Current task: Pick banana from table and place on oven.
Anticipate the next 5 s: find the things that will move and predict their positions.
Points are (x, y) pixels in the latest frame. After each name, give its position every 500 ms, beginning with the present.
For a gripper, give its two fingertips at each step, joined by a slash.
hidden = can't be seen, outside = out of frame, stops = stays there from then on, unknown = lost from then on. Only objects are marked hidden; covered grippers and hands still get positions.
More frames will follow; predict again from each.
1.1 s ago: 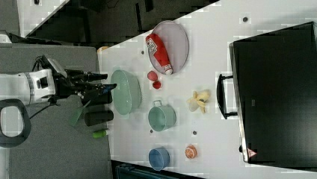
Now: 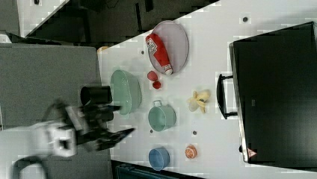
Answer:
peeled yellow toy banana: (199, 100) (199, 100) (199, 100) (199, 100) (182, 100) (164, 100) (166, 100) (200, 102) (233, 104) (254, 101) (261, 96)
black two-finger robot gripper: (121, 107)/(135, 129) (153, 101)/(165, 121) (180, 97)/(192, 114) (194, 97)/(206, 111) (177, 97)/(188, 109) (160, 98)/(168, 107) (163, 99)/(169, 106) (195, 100)/(202, 106) (227, 101)/(235, 107) (248, 98)/(258, 103) (252, 93)/(263, 99)

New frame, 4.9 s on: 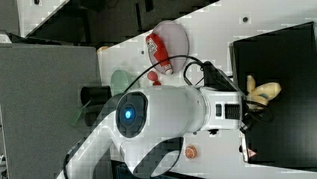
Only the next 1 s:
peeled yellow toy banana: (261, 95) (263, 101) (264, 102)
black two-finger robot gripper: (257, 93)/(267, 97) (237, 91)/(252, 105) (168, 94)/(188, 116)

